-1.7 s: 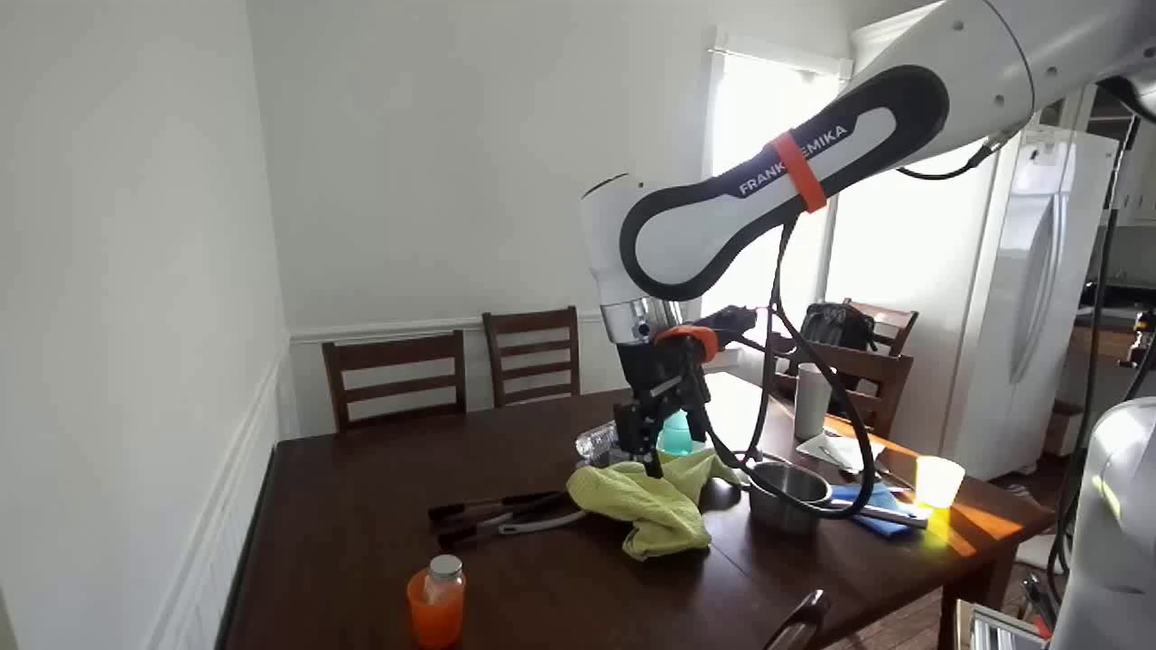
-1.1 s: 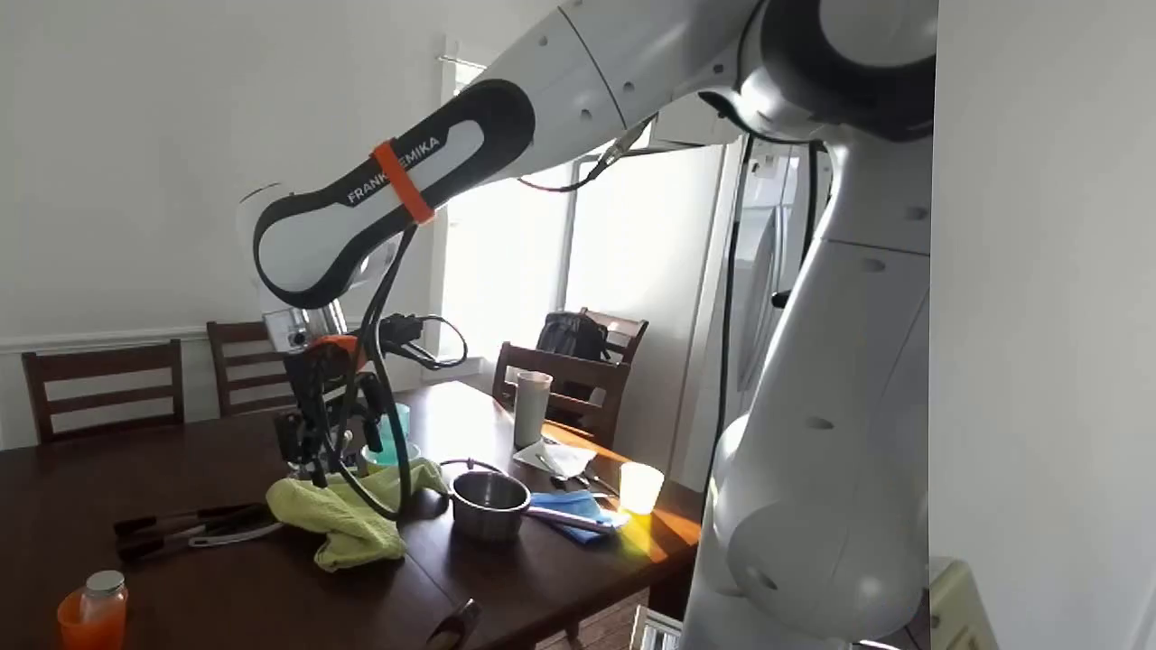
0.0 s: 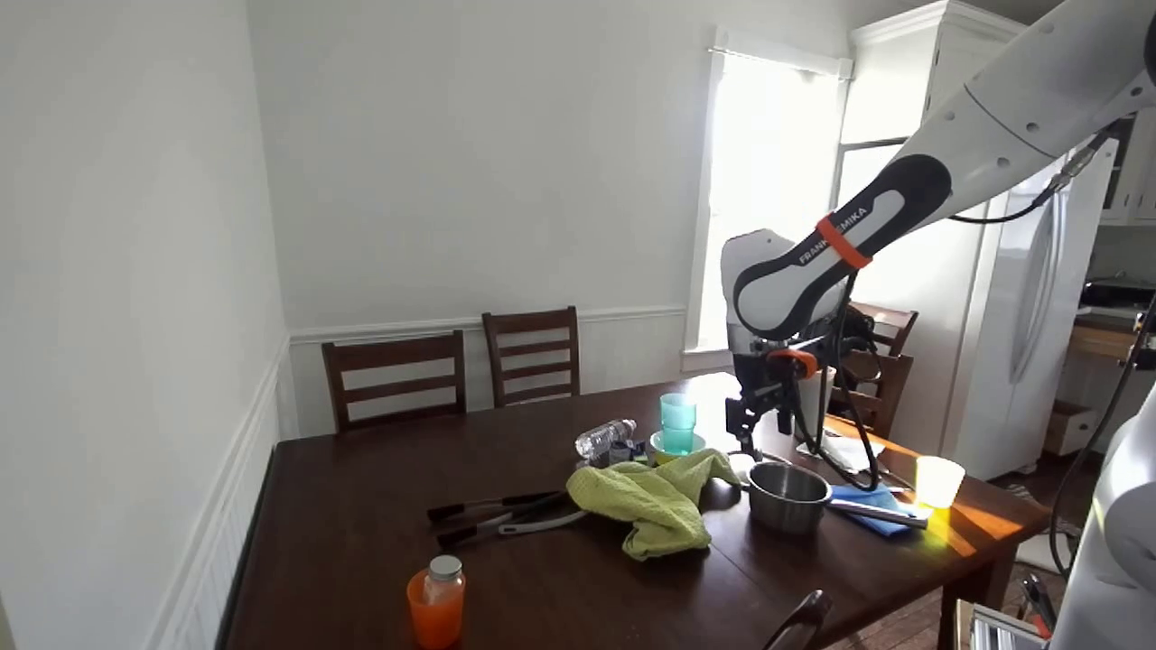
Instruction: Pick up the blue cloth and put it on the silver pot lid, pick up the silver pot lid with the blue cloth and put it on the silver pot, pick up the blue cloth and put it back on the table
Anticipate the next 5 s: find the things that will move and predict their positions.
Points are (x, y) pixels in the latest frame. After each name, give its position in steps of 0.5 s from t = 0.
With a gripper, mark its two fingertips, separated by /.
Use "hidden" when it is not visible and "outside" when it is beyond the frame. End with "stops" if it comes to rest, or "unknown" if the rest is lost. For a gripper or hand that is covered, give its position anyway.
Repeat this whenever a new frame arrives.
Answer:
gripper: (783, 431)/(749, 450) (783, 433)/(749, 452) (798, 429)/(764, 445) (837, 426)/(805, 438) (852, 433)/(822, 442) (862, 444)/(830, 453) (904, 465)/(869, 473) (904, 490)/(868, 497) (885, 499)/(851, 505) (874, 508)/(858, 512) (864, 507)/(864, 507)

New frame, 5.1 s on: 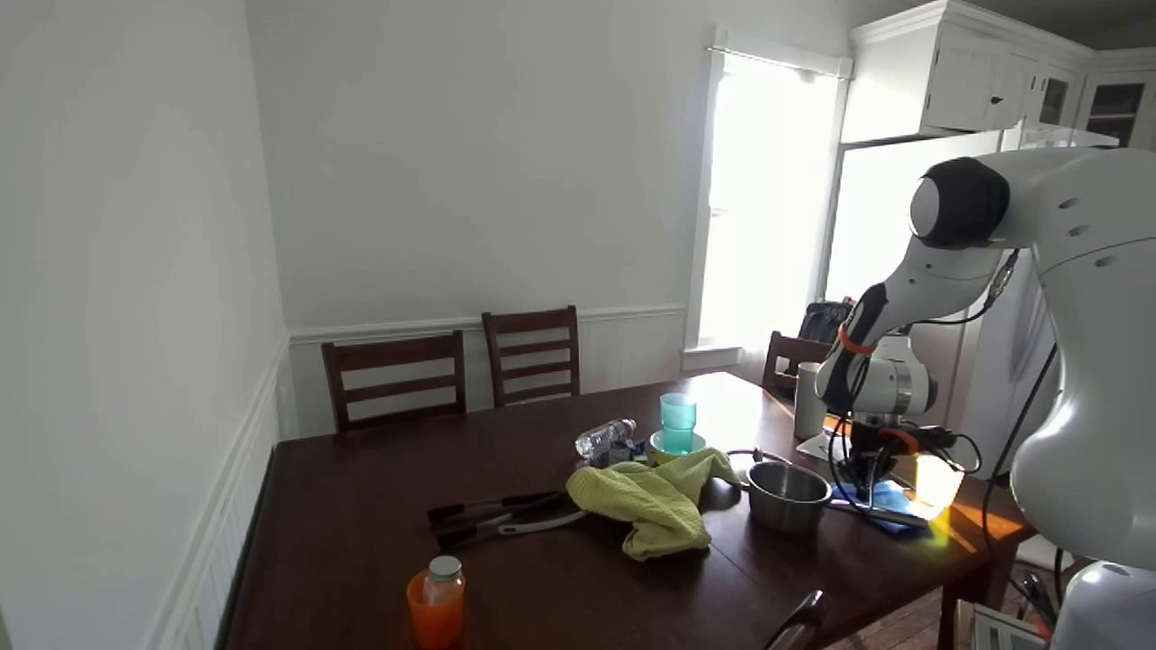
blue cloth: (880, 506) (878, 506) (878, 506) (874, 492) (869, 478) (837, 453) (800, 442) (763, 439) (760, 444) (755, 444) (748, 443)
gripper: (863, 499)/(862, 499) (875, 485)/(859, 488) (878, 503)/(849, 510) (864, 503)/(851, 506) (859, 466)/(859, 466) (838, 433)/(837, 433) (796, 415)/(796, 415) (758, 422)/(758, 422) (743, 432)/(743, 432) (738, 433)/(729, 431) (750, 430)/(724, 425)

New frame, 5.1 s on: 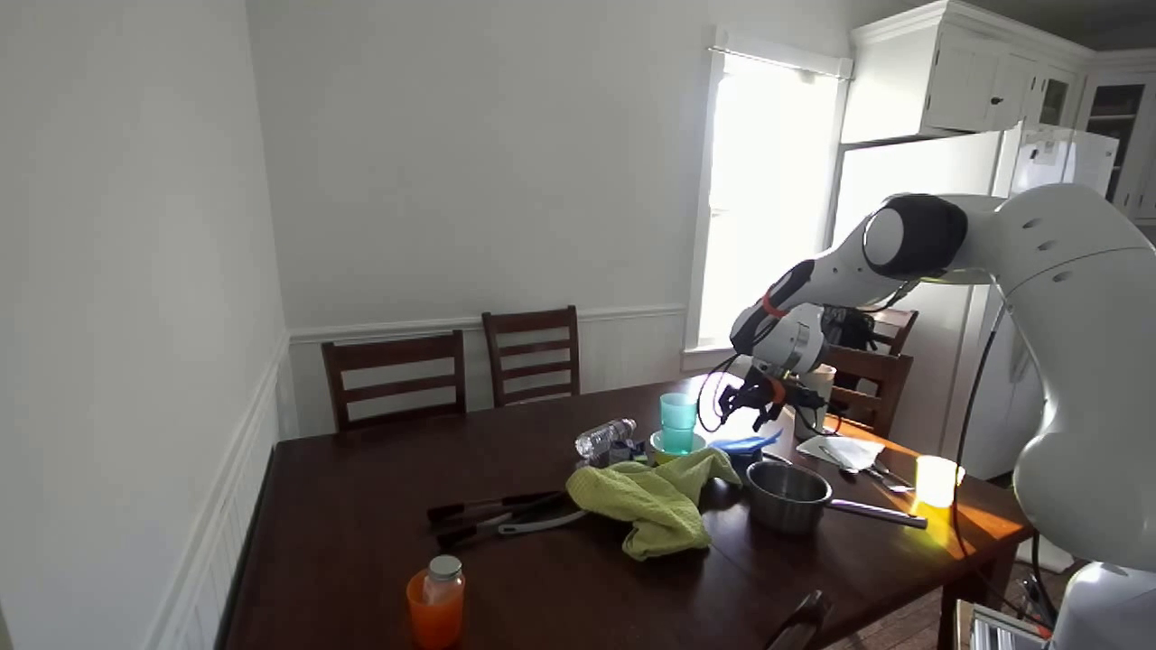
blue cloth: (746, 442) (750, 444) (759, 450) (761, 451) (764, 451) (766, 450) (766, 450) (766, 449) (766, 446) (766, 443) (770, 420)
silver pot lid: (753, 469) (753, 469) (753, 469) (753, 469) (753, 469) (753, 469) (753, 469) (755, 468) (759, 463) (763, 458) (772, 434)
gripper: (755, 430)/(725, 423) (762, 443)/(730, 439) (769, 447)/(737, 448) (767, 448)/(736, 449) (764, 442)/(732, 443) (781, 422)/(748, 421) (788, 439)/(755, 436) (779, 454)/(751, 451) (767, 458)/(757, 457) (765, 452)/(759, 451) (771, 421)/(765, 420)

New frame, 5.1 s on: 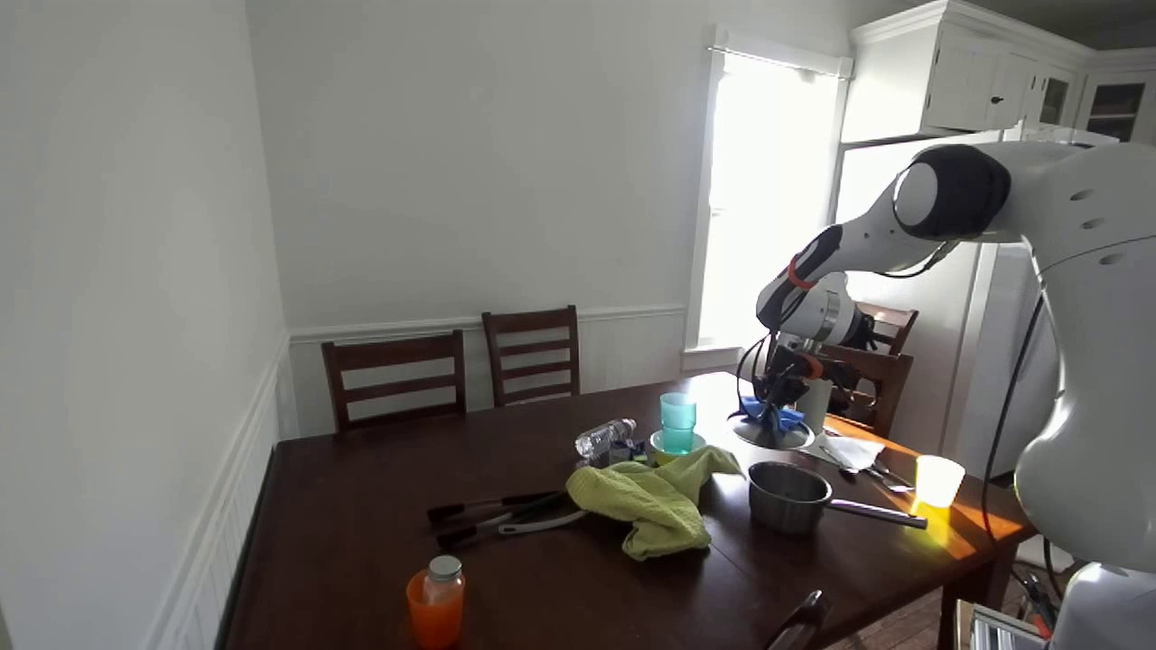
blue cloth: (771, 415) (778, 412) (775, 439) (771, 454) stops
silver pot lid: (773, 430) (784, 430) (789, 459) (788, 475) stops
gripper: (772, 417)/(767, 416) (785, 415)/(779, 414) (786, 442)/(781, 442) (785, 457)/(780, 457) (787, 463)/(782, 464) (790, 464)/(785, 464) (796, 464)/(783, 466) (805, 459)/(778, 462) (807, 451)/(778, 454) (793, 432)/(768, 439) (776, 428)/(760, 445)

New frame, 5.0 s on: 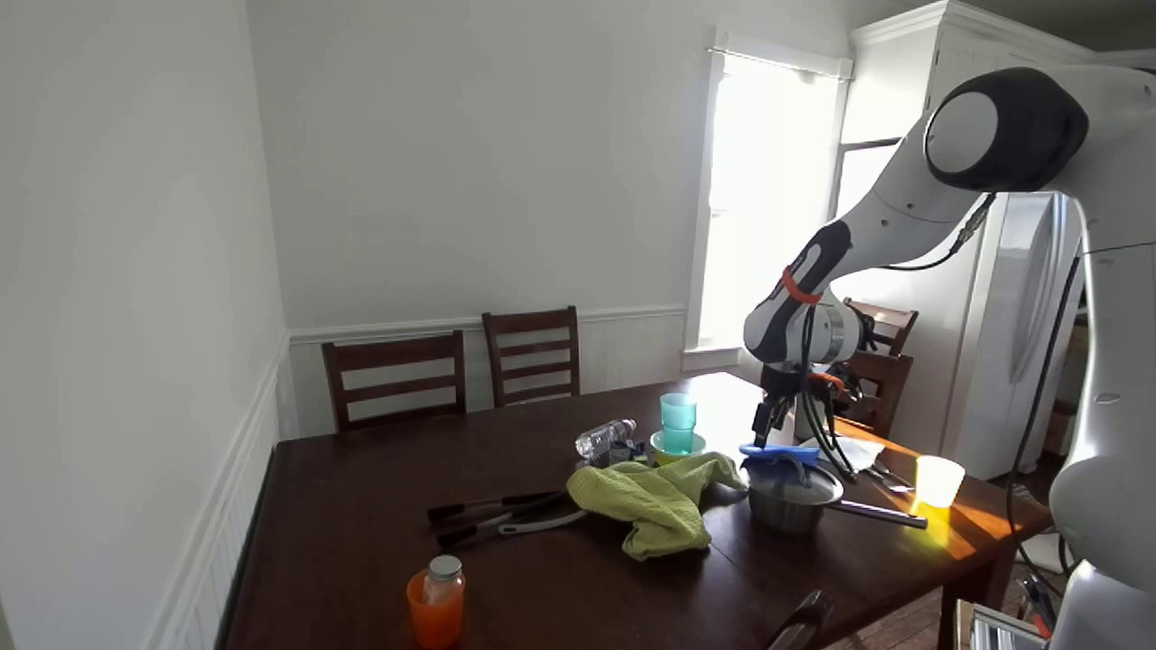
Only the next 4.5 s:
blue cloth: (778, 457) (778, 457) (778, 459) (778, 455) (786, 449) (814, 443) (836, 461) (844, 489) stops
gripper: (776, 428)/(760, 445) (768, 429)/(760, 453) (764, 440)/(759, 458) (764, 445)/(762, 450) (775, 433)/(774, 433) (805, 418)/(805, 419) (830, 420)/(824, 427) (834, 404)/(813, 419) (860, 378)/(832, 389) (864, 377)/(837, 383)

